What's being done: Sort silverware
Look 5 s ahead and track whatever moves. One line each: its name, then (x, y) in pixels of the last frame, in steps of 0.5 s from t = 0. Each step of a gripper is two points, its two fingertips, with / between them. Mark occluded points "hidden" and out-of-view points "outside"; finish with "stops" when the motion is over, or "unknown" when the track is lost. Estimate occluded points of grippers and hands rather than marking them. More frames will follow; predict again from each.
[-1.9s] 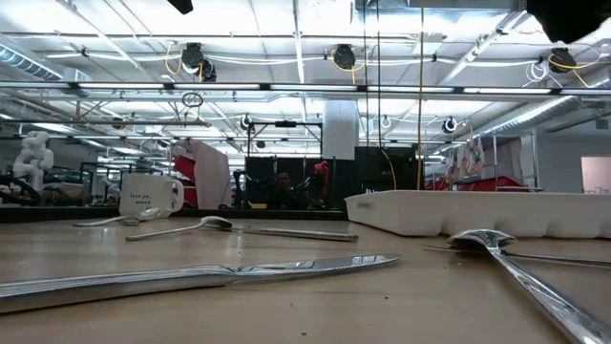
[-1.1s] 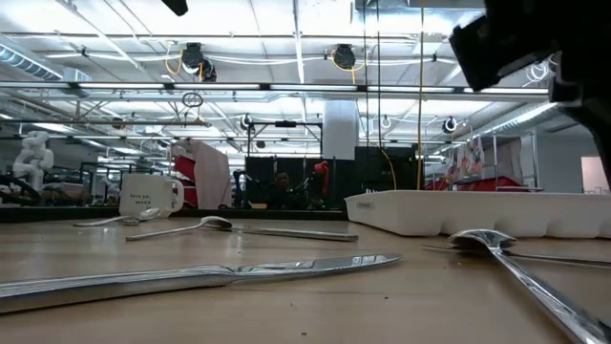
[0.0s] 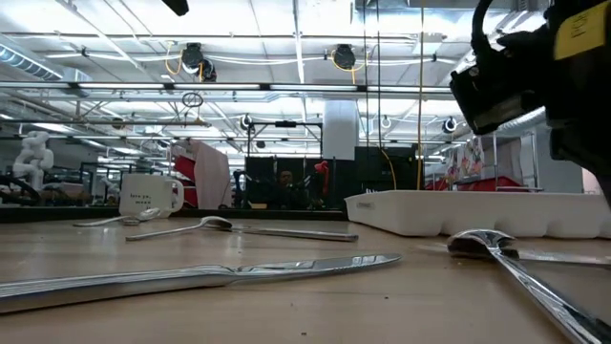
silver table knife: (577, 259) (550, 198) (498, 156) (463, 149) (450, 145) (453, 137) (459, 140) (469, 181) (474, 196) hidden hidden
large silver spoon: (530, 285) (530, 248) (497, 214) (469, 206) (457, 220) (445, 240) (434, 255) stops
robot's right gripper: outside (546, 207)/(546, 207) (483, 158)/(483, 158) (446, 147)/(446, 147) (422, 156)/(422, 156) (435, 151)/(435, 151) (457, 137)/(457, 137) (463, 183)/(463, 183) (465, 203)/(465, 203) (467, 207)/(469, 208) (463, 206)/(472, 208)

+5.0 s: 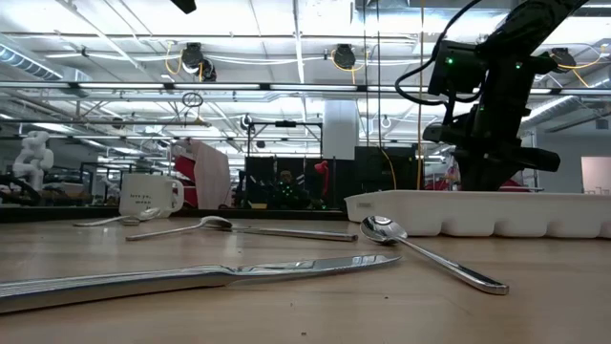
silver spoon: (180, 228) (180, 228) (180, 228) (180, 228) (180, 228) (179, 228) (176, 227) (213, 159) hidden hidden hidden
robot's left gripper: (190, 15)/(193, 14) (189, 16)/(192, 14) (195, 70)/(200, 67) (198, 158)/(210, 154) (180, 201)/(207, 195) (197, 237)/(229, 233) (194, 248)/(196, 248) (214, 198)/(214, 198) outside outside outside
robot's right gripper: (463, 206)/(472, 208) (392, 106)/(399, 113) (418, 85)/(423, 92) (491, 46)/(495, 57) (525, 43)/(528, 55) (539, 77)/(542, 87) (535, 67)/(539, 79) (508, 51)/(512, 63) (458, 35)/(462, 44) outside outside

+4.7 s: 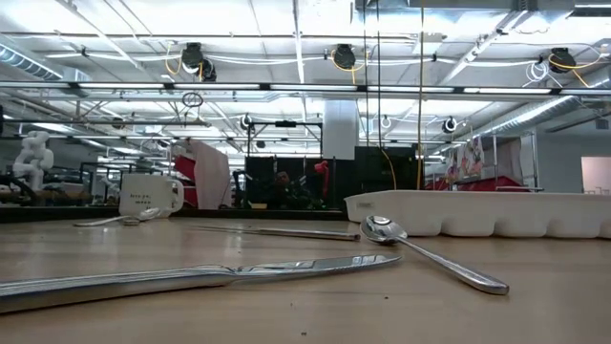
robot's right gripper: outside outside outside outside outside outside outside outside outside outside (446, 15)/(446, 15)

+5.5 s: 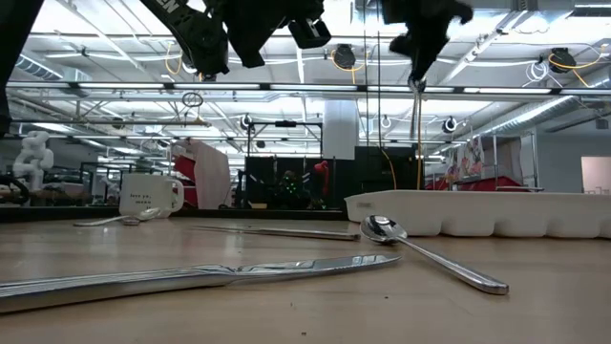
silver spoon: (415, 106) (422, 138) (428, 171) hidden hidden hidden hidden hidden hidden hidden hidden
robot's left gripper: outside outside outside outside outside outside outside (261, 35)/(265, 19) (164, 74)/(178, 61) (156, 142)/(174, 130) (140, 176)/(160, 169)
robot's right gripper: (415, 80)/(415, 80) (429, 135)/(429, 135) (427, 158)/(427, 158) (420, 189)/(420, 189) (410, 198)/(408, 200) (407, 181)/(401, 186) outside/(411, 3) outside outside (475, 10)/(468, 26) (474, 10)/(467, 27)

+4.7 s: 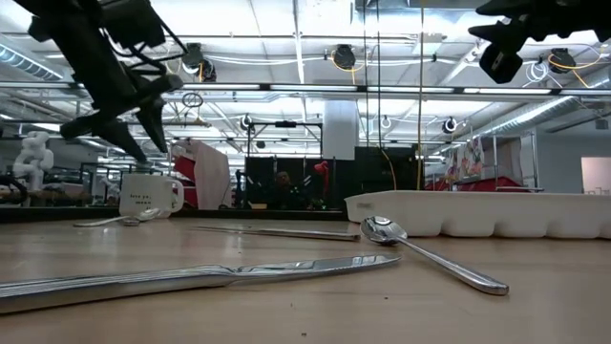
silver spoon: (118, 218) (118, 218) (118, 218) (118, 218) (121, 217) (134, 216) (167, 202) (236, 139) (305, 75) (371, 106) (406, 150)
robot's left gripper: (147, 160)/(166, 151) (135, 184)/(155, 180) (136, 184)/(157, 181) (151, 193)/(169, 187) (139, 214)/(157, 212) (159, 217)/(164, 216) (174, 210)/(174, 209) (245, 144)/(245, 144) (295, 88)/(295, 88) (354, 107)/(354, 107) (397, 152)/(397, 152)
robot's right gripper: (473, 12)/(466, 28) (474, 10)/(467, 27) (472, 13)/(465, 29) (473, 13)/(465, 29) (472, 15)/(465, 30) (470, 18)/(463, 33) (470, 18)/(463, 33) (470, 18)/(463, 33) (465, 9)/(459, 24) outside outside

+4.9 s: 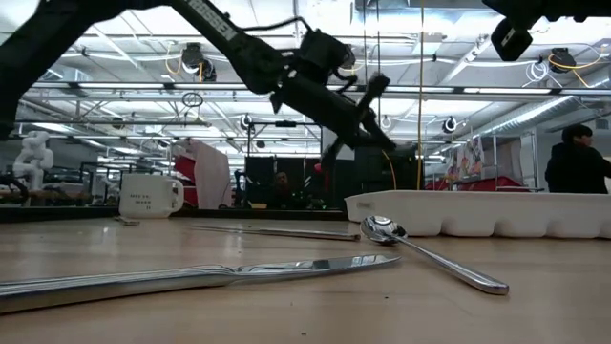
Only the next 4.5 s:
silver spoon: (405, 147) (409, 163) (405, 181) (404, 192) hidden hidden hidden hidden hidden hidden
robot's left gripper: (395, 142)/(395, 142) (394, 165)/(394, 165) (396, 184)/(396, 184) (405, 195)/(405, 195) (406, 200)/(409, 197) (411, 199)/(419, 191) (399, 141)/(406, 133) (230, 68)/(236, 60) outside outside
robot's right gripper: outside outside outside outside outside/(482, 3) outside/(482, 3) outside/(482, 3) outside/(481, 4) outside/(476, 10) outside/(475, 11)

